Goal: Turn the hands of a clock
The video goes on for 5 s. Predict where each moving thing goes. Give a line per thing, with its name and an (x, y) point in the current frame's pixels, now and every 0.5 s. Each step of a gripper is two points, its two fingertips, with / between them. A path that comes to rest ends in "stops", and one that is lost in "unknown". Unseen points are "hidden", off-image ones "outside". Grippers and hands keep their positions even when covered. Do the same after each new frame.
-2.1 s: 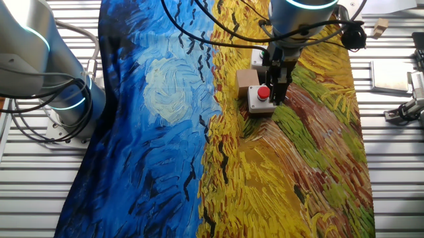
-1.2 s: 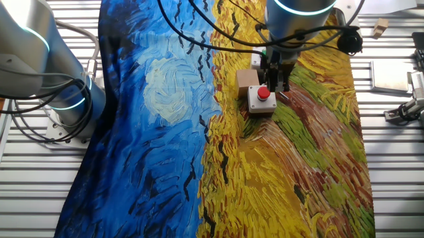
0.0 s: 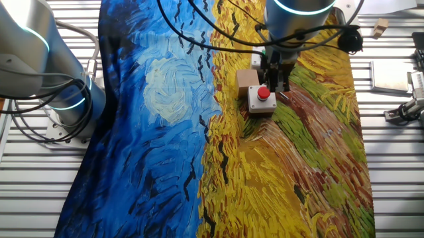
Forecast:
gripper: (270, 86)/(270, 86) (270, 86)/(270, 86) (279, 85)/(279, 85) (302, 79)/(302, 79) (300, 82)/(300, 82) (299, 82)/(299, 82) (306, 75)/(306, 75) (314, 68)/(314, 68) (313, 68)/(313, 68) (311, 62)/(311, 62) (306, 52)/(306, 52)

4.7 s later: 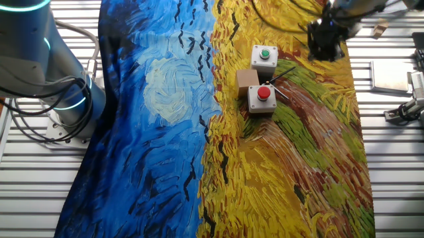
gripper: (310, 58)/(310, 58) (305, 51)/(305, 51) (304, 51)/(304, 51) (300, 51)/(300, 51) (295, 55)/(295, 55) (292, 56)/(292, 56) (292, 56)/(292, 56) (291, 62)/(291, 62) (290, 65)/(290, 65) (291, 70)/(291, 70) (291, 71)/(291, 71)

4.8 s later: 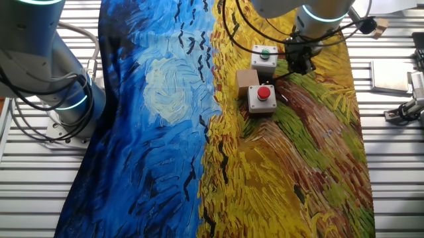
long black clock hand: (282, 77) (283, 79) (284, 82) (286, 87) (284, 90) (283, 92) (283, 93) stops
gripper: (291, 71)/(291, 71) (291, 73)/(291, 73) (291, 79)/(291, 79) (291, 87)/(291, 87) (290, 92)/(290, 92) (288, 94)/(288, 94) (288, 95)/(288, 95) (296, 89)/(296, 89) (296, 90)/(296, 90) (291, 94)/(291, 94) (285, 97)/(285, 97)

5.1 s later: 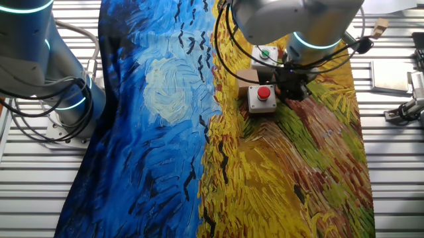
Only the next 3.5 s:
gripper: (285, 98)/(285, 98) (289, 95)/(289, 95) (289, 93)/(289, 93) (289, 93)/(289, 93) (292, 98)/(292, 98) (297, 119)/(297, 119) (293, 115)/(293, 115) (302, 120)/(302, 120)

